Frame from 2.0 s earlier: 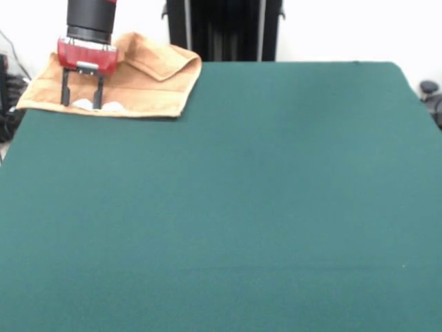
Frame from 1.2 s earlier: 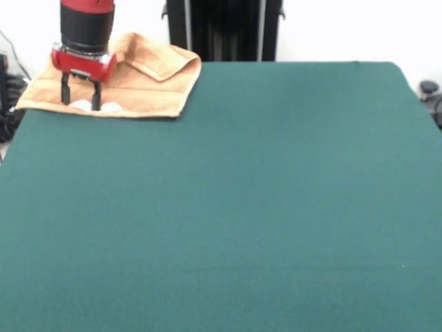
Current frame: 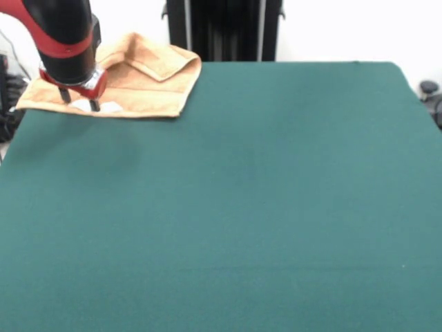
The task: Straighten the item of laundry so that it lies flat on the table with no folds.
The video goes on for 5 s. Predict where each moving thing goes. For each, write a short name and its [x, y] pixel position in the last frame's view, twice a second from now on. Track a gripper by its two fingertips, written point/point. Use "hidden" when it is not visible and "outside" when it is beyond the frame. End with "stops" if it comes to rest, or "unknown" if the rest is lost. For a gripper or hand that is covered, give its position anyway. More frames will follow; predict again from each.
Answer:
gripper: [95, 117]/[75, 108] [95, 116]/[75, 107] [95, 115]/[77, 105] [95, 115]/[77, 106] [94, 116]/[76, 107] [91, 104]/[73, 95] [91, 97]/[73, 89] [100, 112]/[82, 104] [109, 141]/[92, 133] [109, 141]/[92, 133] [114, 139]/[96, 131]

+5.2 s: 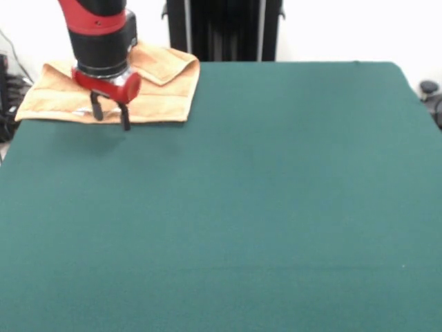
gripper: [124, 134]/[106, 126] [142, 117]/[124, 107] [131, 114]/[116, 102] [131, 120]/[116, 109] [137, 130]/[122, 118] [137, 139]/[123, 127] stops

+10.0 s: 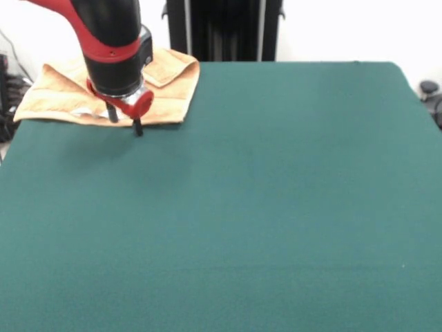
gripper: [135, 140]/[119, 129] [134, 141]/[117, 130] [133, 141]/[122, 134] [126, 139]/[126, 139] stops

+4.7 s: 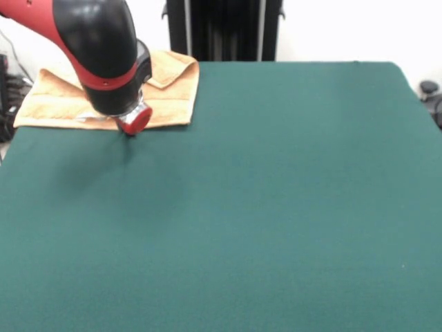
gripper: [127, 140]/[127, 140] [128, 139]/[128, 139] [127, 140]/[127, 140] [127, 139]/[127, 139] [127, 139]/[127, 139] [126, 139]/[126, 139] [123, 138]/[121, 136] [124, 139]/[108, 125] stops

